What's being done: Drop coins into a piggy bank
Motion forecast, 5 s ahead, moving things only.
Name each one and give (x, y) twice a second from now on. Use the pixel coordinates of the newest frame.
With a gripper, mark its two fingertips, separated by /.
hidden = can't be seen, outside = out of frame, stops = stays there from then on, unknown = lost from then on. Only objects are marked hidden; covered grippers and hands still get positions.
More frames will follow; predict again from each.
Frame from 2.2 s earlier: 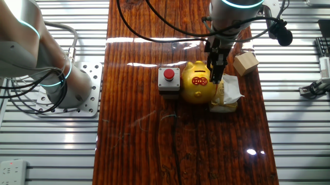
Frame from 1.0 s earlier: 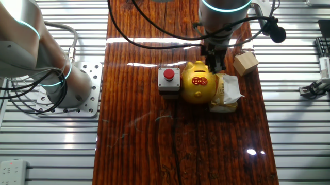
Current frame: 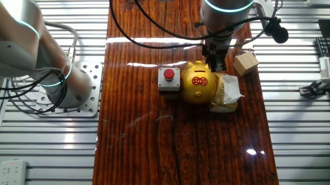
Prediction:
gripper: (212, 67)/(212, 67) (212, 66)/(212, 66) (218, 58)/(218, 58) (240, 36)/(240, 36) (249, 25)/(249, 25) (250, 27)/(250, 27) (250, 28)/(250, 28) (247, 33)/(247, 33) (242, 41)/(242, 41) (241, 43)/(241, 43) (240, 47)/(240, 47)

